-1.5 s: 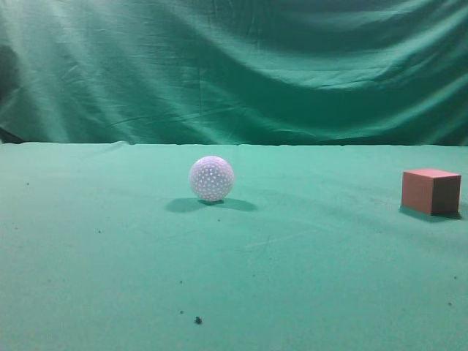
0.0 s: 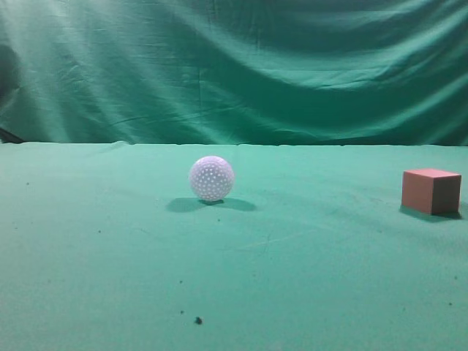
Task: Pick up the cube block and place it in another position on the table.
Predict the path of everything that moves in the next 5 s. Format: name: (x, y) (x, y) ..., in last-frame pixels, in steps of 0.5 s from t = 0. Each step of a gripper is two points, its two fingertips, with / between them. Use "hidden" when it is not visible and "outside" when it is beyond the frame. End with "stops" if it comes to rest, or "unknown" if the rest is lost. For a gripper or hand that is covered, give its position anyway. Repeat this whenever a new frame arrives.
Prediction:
red-brown cube: (431, 192) (431, 192) (431, 192) (431, 192) (418, 174) (382, 136) (355, 131) (359, 154) (360, 160) stops
black robot gripper: outside outside outside outside (403, 172)/(445, 162) (375, 143)/(403, 138) (348, 132)/(374, 128) (364, 124)/(387, 122) outside outside outside

